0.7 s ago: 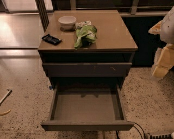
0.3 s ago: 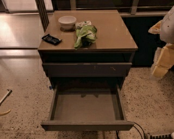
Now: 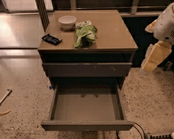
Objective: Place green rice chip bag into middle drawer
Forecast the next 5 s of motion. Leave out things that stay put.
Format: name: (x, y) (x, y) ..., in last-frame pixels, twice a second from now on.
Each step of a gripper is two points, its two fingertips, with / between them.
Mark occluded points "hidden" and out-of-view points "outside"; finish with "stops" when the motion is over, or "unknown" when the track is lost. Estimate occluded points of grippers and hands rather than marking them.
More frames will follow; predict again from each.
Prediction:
green rice chip bag: (86, 36) (86, 36) (86, 36) (86, 36) (86, 36) (86, 36) (84, 37) (82, 38) (83, 40) (86, 42) (92, 45)
robot gripper: (144, 73)/(143, 67) (117, 62)/(117, 57) (100, 53)/(101, 49) (99, 52)/(100, 49) (93, 50)/(94, 47) (84, 48)/(86, 44) (78, 47)/(80, 43) (73, 47)/(77, 42) (74, 47)/(77, 43) (79, 48)/(82, 44) (88, 49)/(90, 46)

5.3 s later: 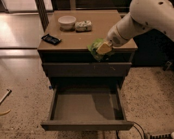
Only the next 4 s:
green rice chip bag: (100, 50) (108, 63) (110, 84) (106, 97) (104, 103) (103, 103) stops
robot gripper: (98, 52)/(99, 49) (106, 64)/(107, 61) (109, 84)/(108, 81) (105, 96)/(104, 93) (101, 102)/(102, 99) (101, 102)/(102, 100) (100, 102)/(102, 101) (98, 102)/(102, 102) (97, 102)/(104, 103)

